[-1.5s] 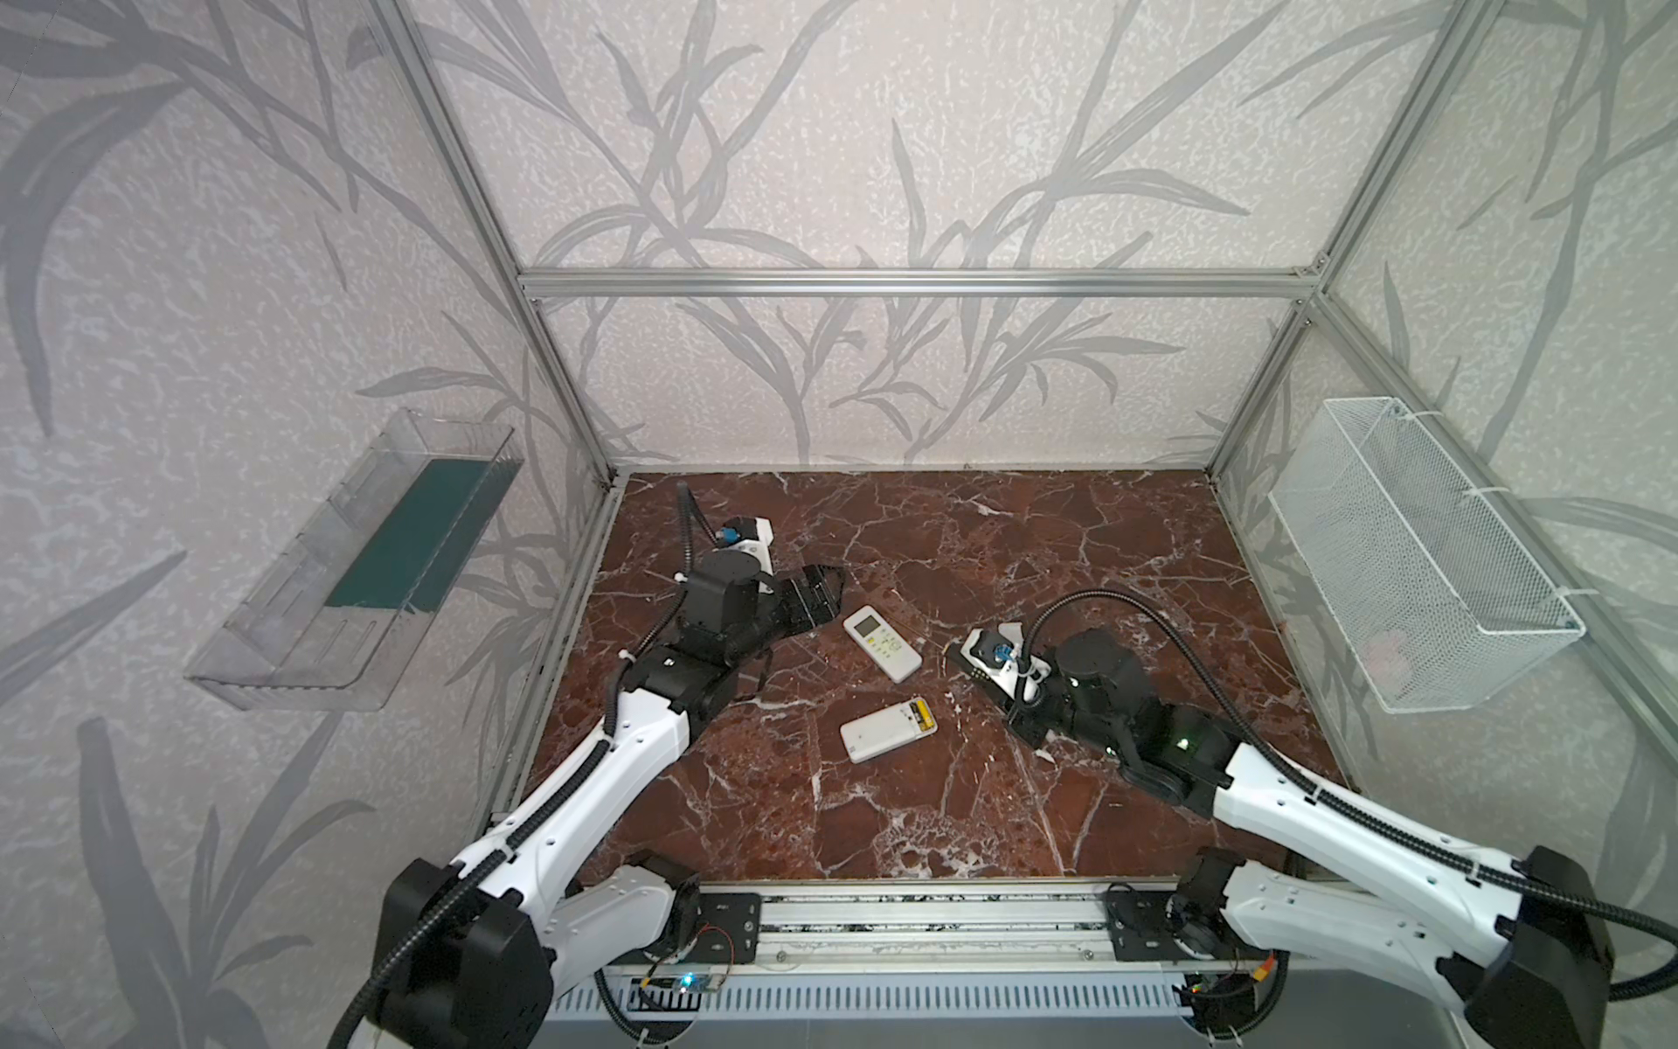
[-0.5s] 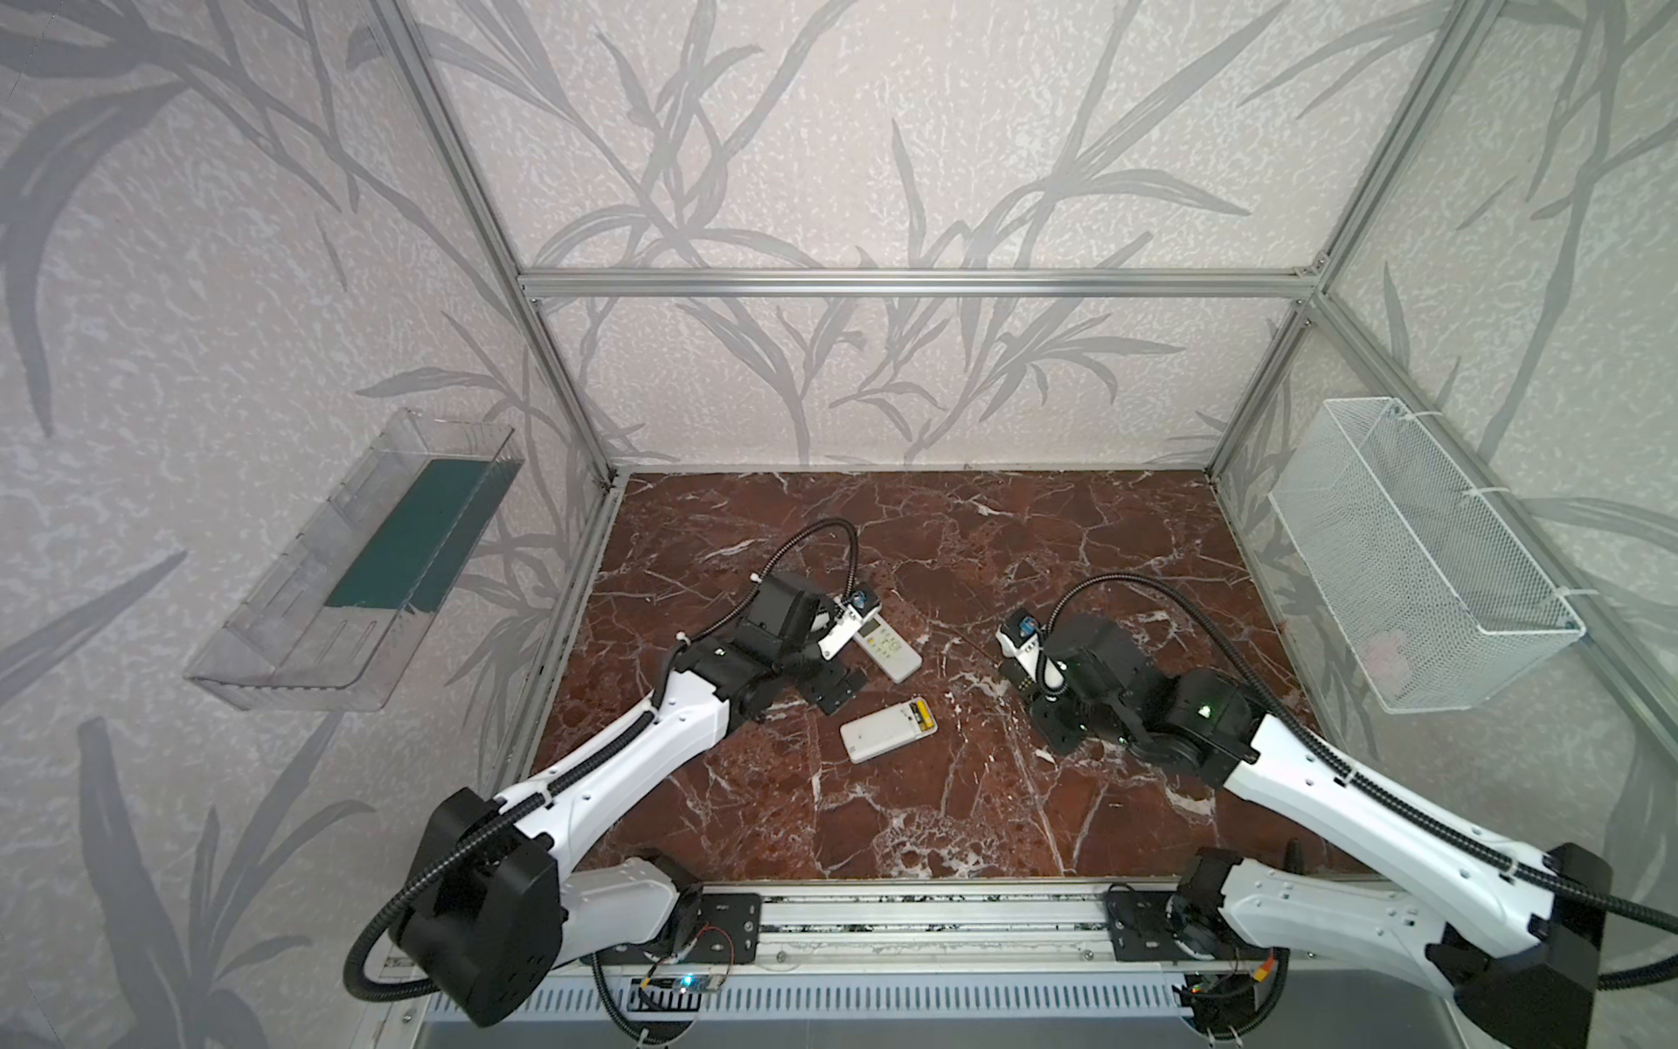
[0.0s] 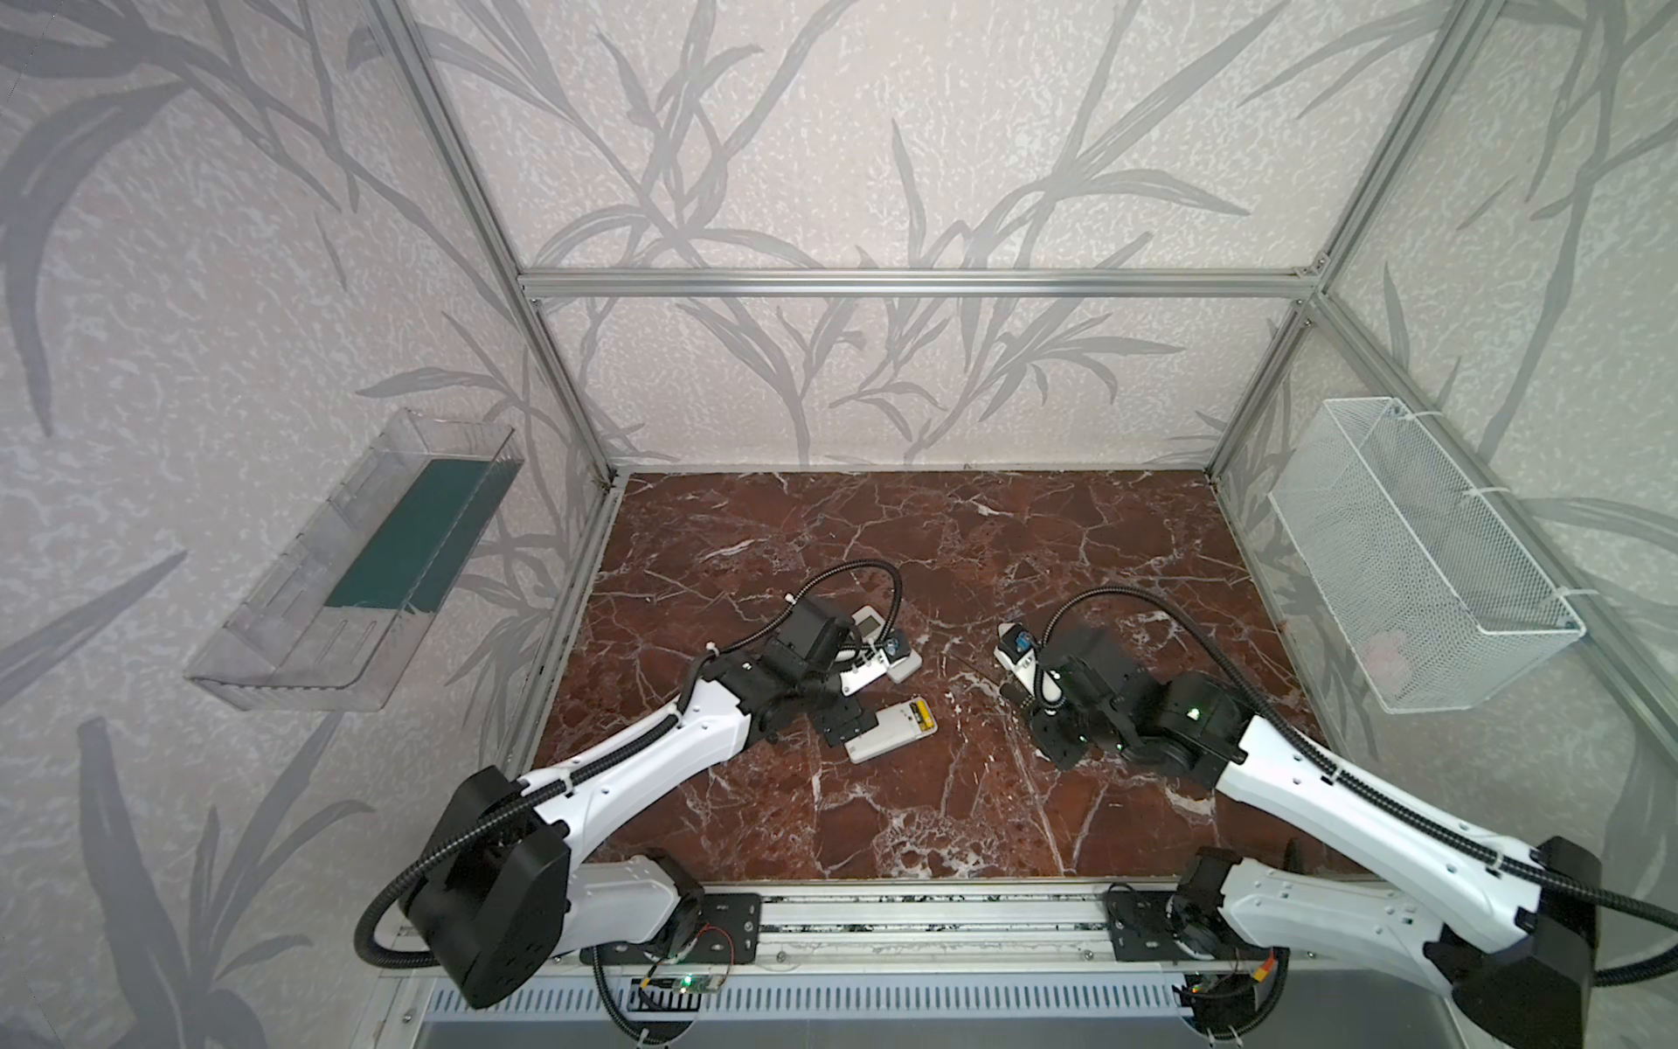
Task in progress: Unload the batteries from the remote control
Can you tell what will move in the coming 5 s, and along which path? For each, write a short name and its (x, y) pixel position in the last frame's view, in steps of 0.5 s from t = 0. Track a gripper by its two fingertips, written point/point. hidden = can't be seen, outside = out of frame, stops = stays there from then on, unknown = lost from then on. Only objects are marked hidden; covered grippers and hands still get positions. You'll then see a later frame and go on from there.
left gripper: (873, 716)/(839, 745) (876, 721)/(852, 755) (878, 726)/(864, 765) (884, 714)/(878, 756) (888, 715)/(887, 758) (891, 716)/(897, 761) (880, 724)/(894, 771) (873, 724)/(893, 764) stops
right gripper: (1023, 719)/(1049, 758) (1012, 722)/(1037, 759) (1002, 726)/(1026, 760) (1002, 726)/(1023, 754) (1006, 726)/(1024, 750) (1009, 726)/(1025, 745) (1005, 721)/(1017, 737) (1004, 721)/(1014, 737) (1004, 729)/(1012, 745) stops

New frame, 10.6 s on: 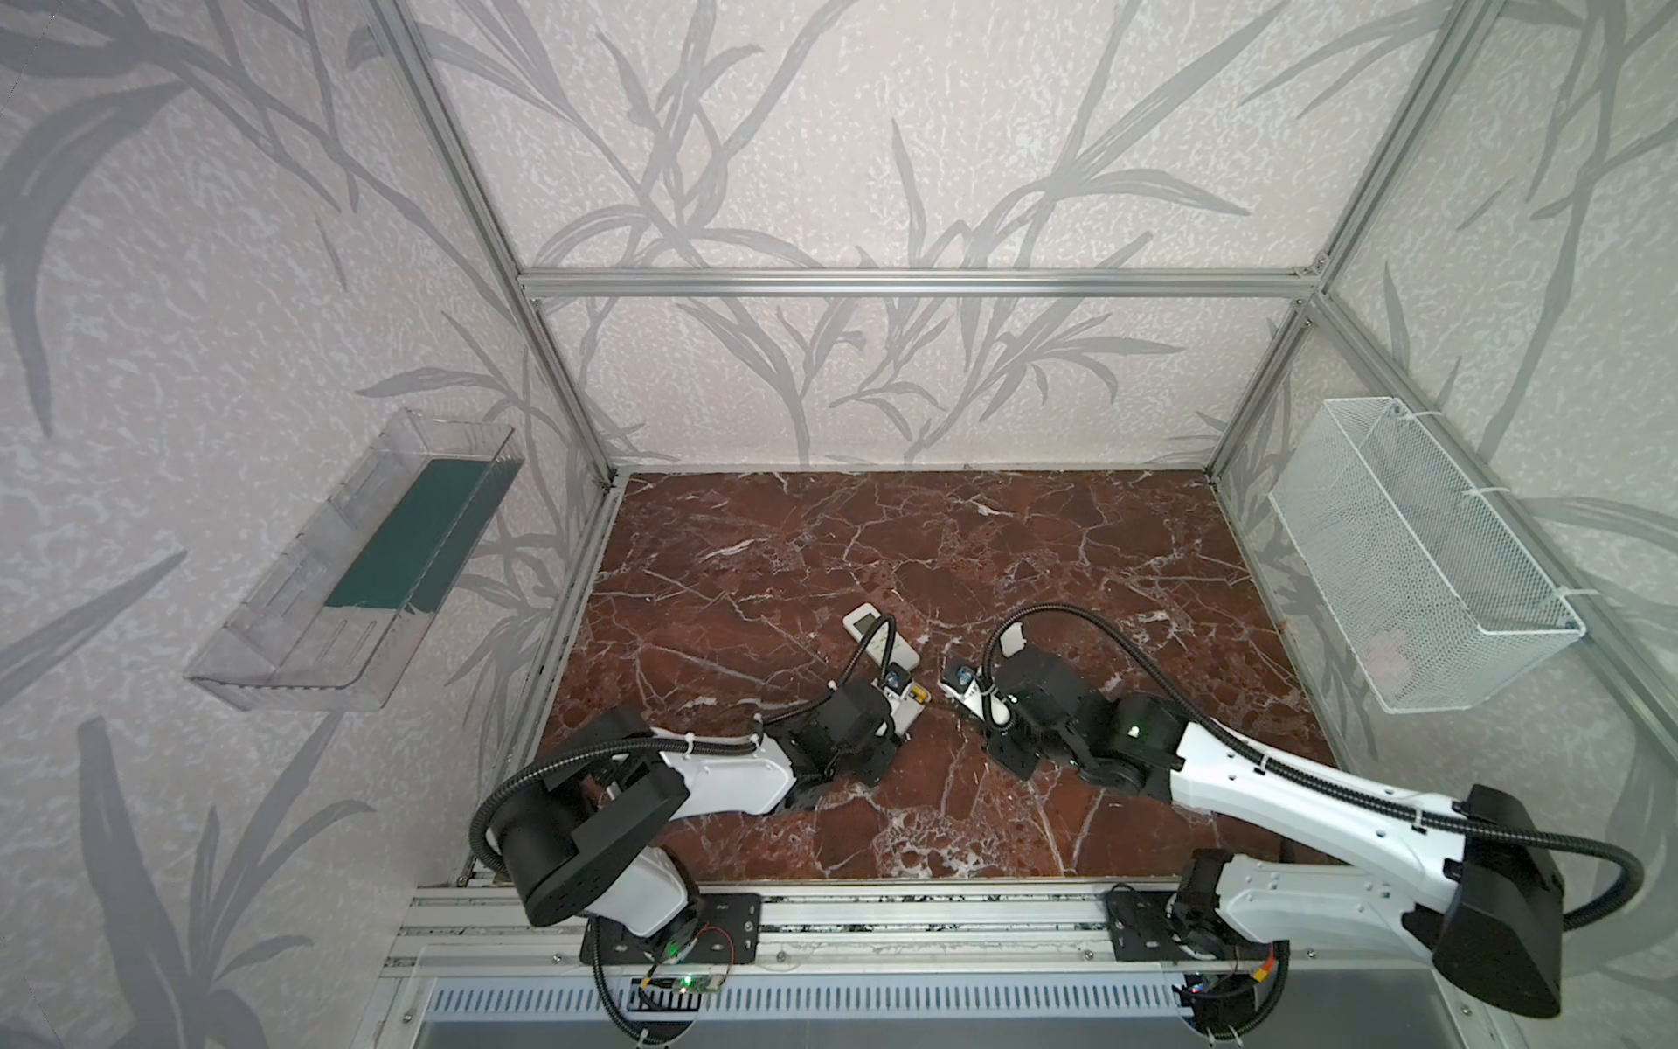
black and yellow screwdriver: (973, 721) (966, 705) (972, 700) (978, 695) (984, 689) (976, 703) (973, 723) stops
right gripper: (983, 734)/(994, 747) (980, 720)/(990, 733) (983, 713)/(993, 726) (986, 705)/(996, 719) (990, 700)/(1000, 713) (987, 714)/(998, 727) (980, 733)/(992, 744) (978, 737)/(991, 747) (978, 737)/(991, 747) (974, 744)/(988, 751) (970, 754)/(984, 756)

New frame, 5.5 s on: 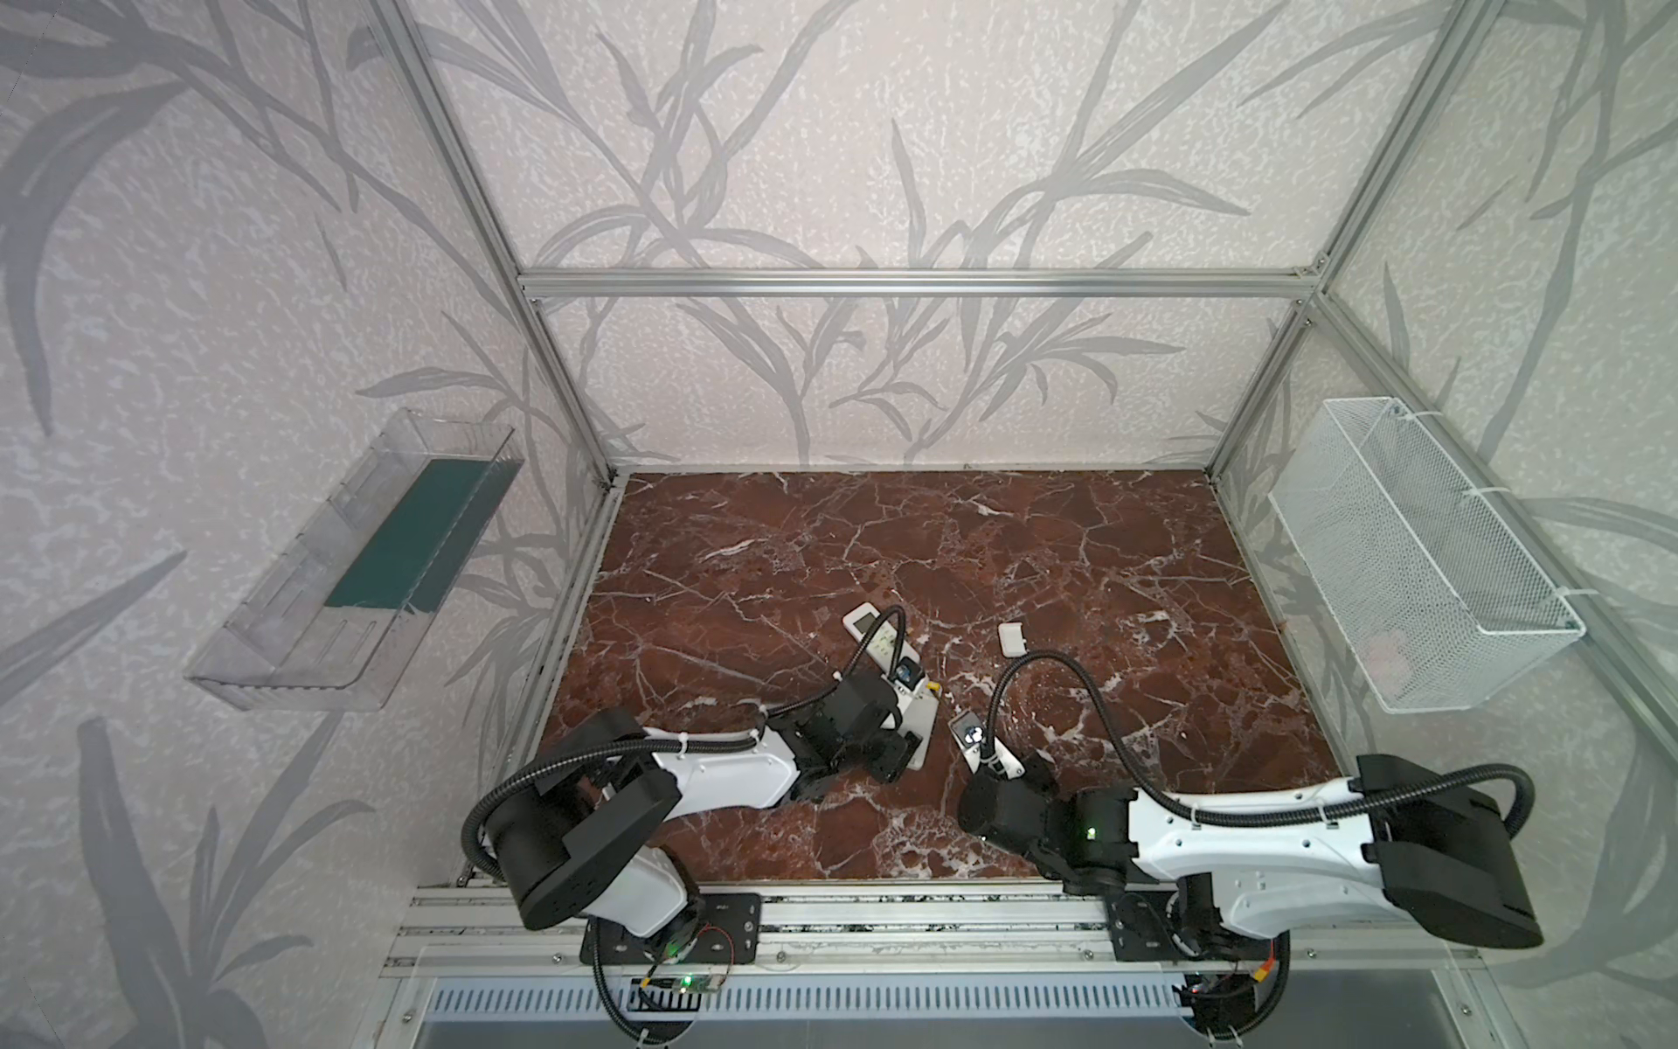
yellow battery: (928, 687) (911, 676) (881, 658) stops
black and yellow screwdriver: (962, 737) (964, 737) (965, 739) (981, 744) (996, 735) (1002, 721) stops
left gripper: (891, 721)/(918, 745) (890, 721)/(918, 745) (889, 721)/(917, 745) (886, 715)/(911, 741) (877, 693)/(890, 727) (866, 675)/(862, 718) (862, 677)/(856, 722) (860, 673)/(856, 718) (861, 670)/(859, 716) (850, 656)/(851, 700) (838, 641)/(841, 682)
right gripper: (965, 763)/(981, 761) (968, 763)/(984, 761) (968, 765)/(984, 762) (983, 765)/(998, 762) (995, 751)/(1011, 748) (998, 735)/(1015, 732) (992, 733)/(1013, 729) (989, 736)/(1017, 731) (984, 730)/(1013, 741) (958, 706)/(983, 741) (912, 680)/(942, 714)

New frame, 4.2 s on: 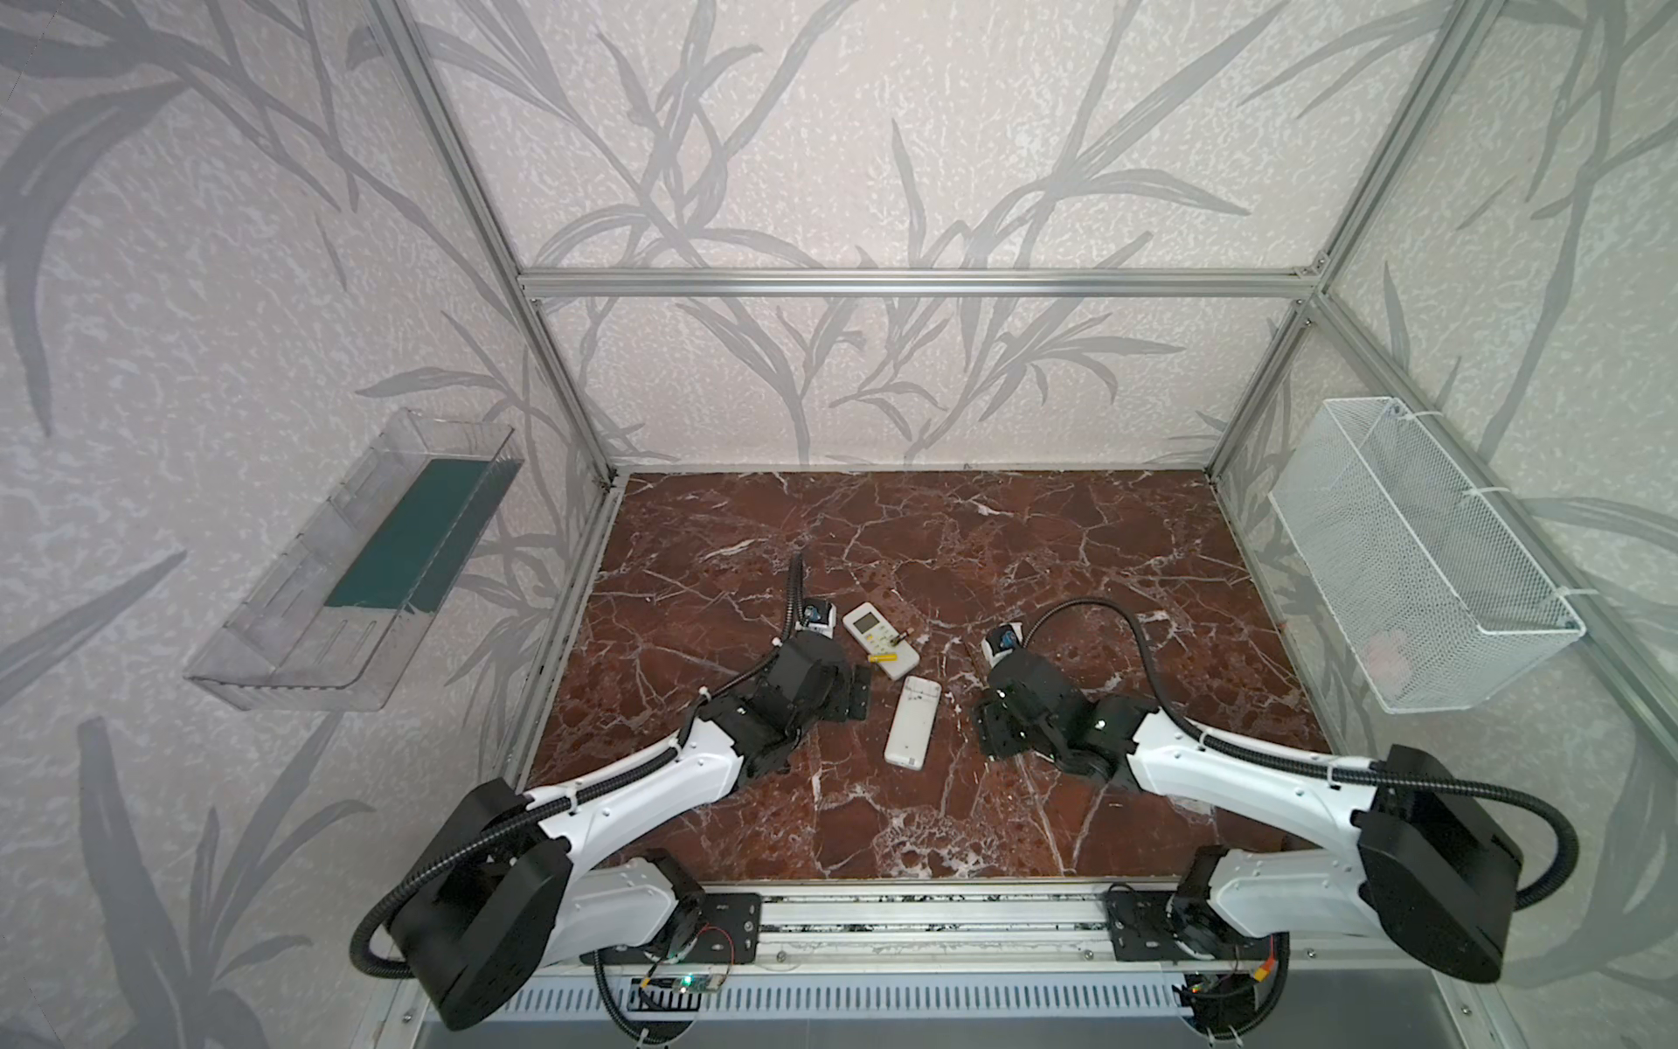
white remote with display: (881, 643) (881, 643) (881, 643) (881, 643) (881, 643) (881, 643) (886, 645) (908, 643) (910, 639) (908, 622) (907, 606)
yellow battery: (881, 658) (881, 658) (881, 658) (881, 658) (881, 658) (881, 658) (889, 663) (908, 666) (912, 675) (908, 681) (905, 687)
left gripper: (863, 669)/(860, 716) (842, 648)/(844, 690) (836, 637)/(839, 677) (832, 625)/(837, 660) (833, 622)/(838, 656) (832, 622)/(837, 656) (831, 622)/(836, 656) (828, 623)/(836, 657) (830, 626)/(836, 663) (850, 622)/(850, 662) (871, 619)/(863, 661)
right gripper: (978, 719)/(1002, 750) (944, 698)/(970, 734) (891, 669)/(923, 700) (867, 648)/(900, 638) (856, 644)/(890, 623) (859, 647)/(891, 628) (868, 653)/(899, 632) (892, 653)/(921, 632) (894, 649)/(922, 629) (893, 632)/(920, 612) (891, 614)/(918, 595)

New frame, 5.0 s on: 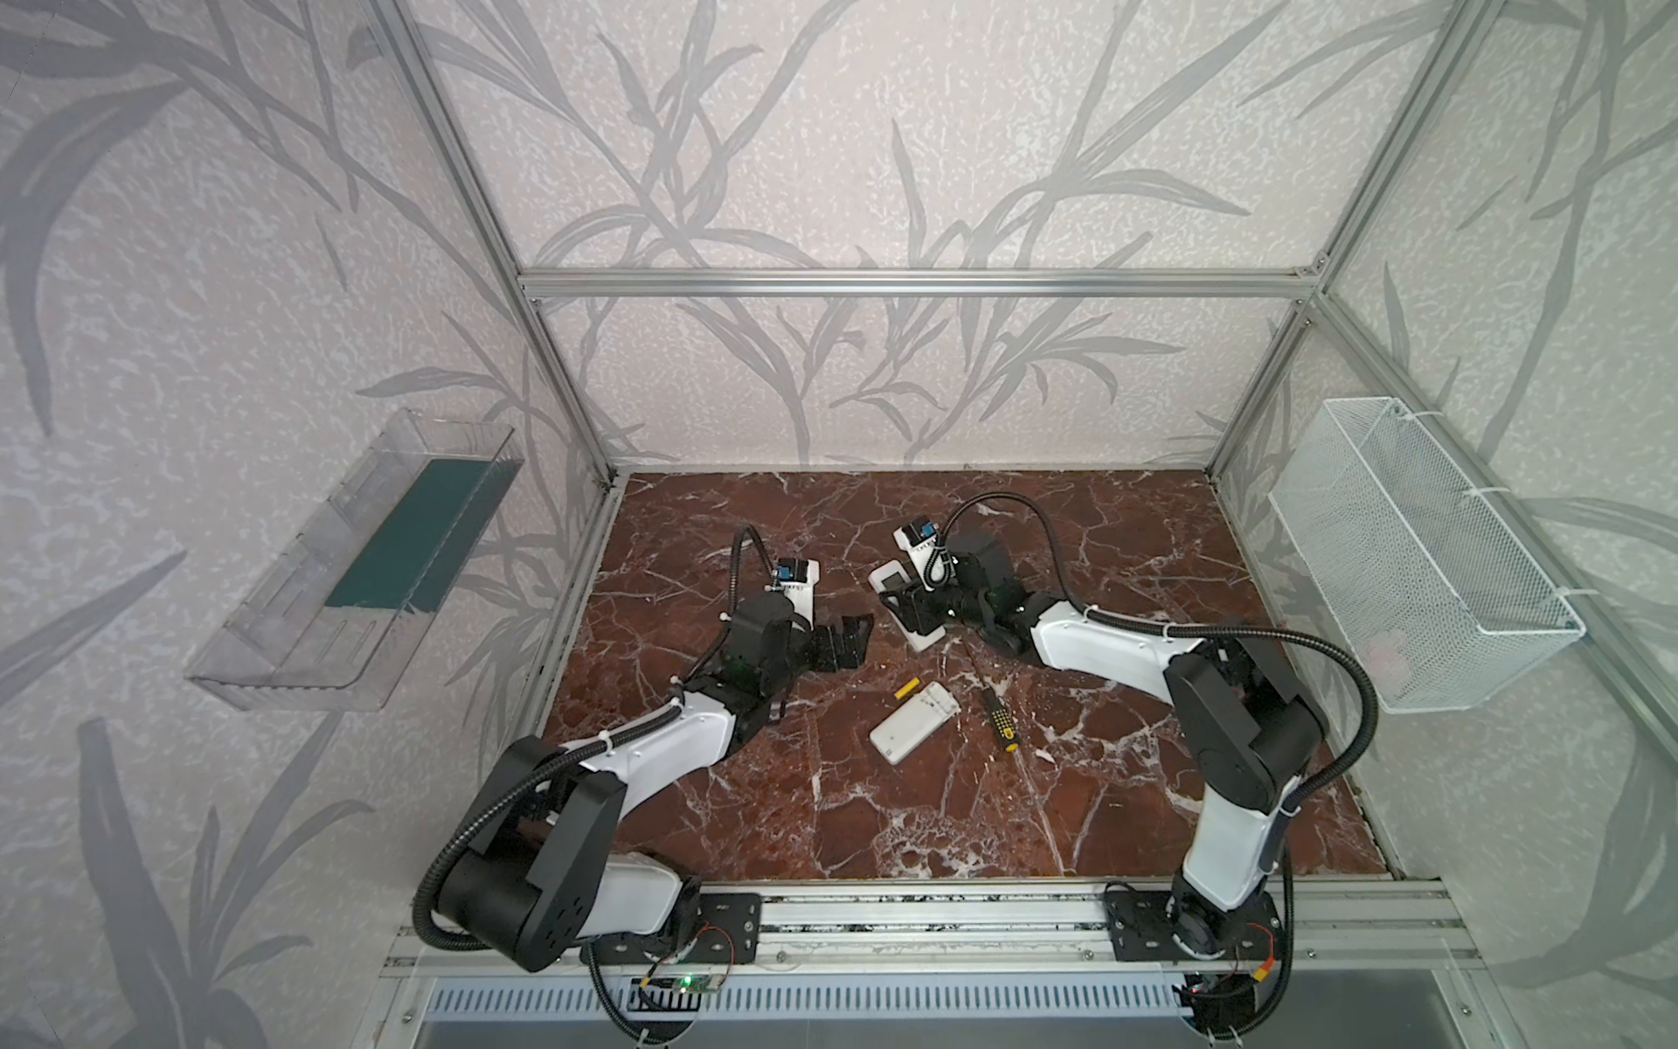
white remote with display: (907, 606) (913, 597) (917, 590) (915, 588) (915, 590) (915, 589) (915, 585) (915, 580) (918, 574) (922, 568) (926, 561)
left gripper: (871, 619)/(863, 661) (898, 626)/(887, 667) (919, 628)/(910, 667) (914, 613)/(921, 648) (910, 608)/(912, 637) (911, 607)/(912, 636) (915, 602)/(911, 628) (919, 596)/(910, 620) (923, 590)/(913, 614) (927, 584)/(917, 607) (931, 577)/(920, 601)
right gripper: (891, 614)/(918, 595) (899, 606)/(925, 588) (904, 600)/(930, 582) (901, 597)/(928, 580) (899, 593)/(928, 582) (905, 592)/(933, 585) (932, 591)/(960, 599) (959, 590)/(986, 613) (958, 591)/(979, 616) (950, 592)/(964, 615) (941, 593)/(949, 614)

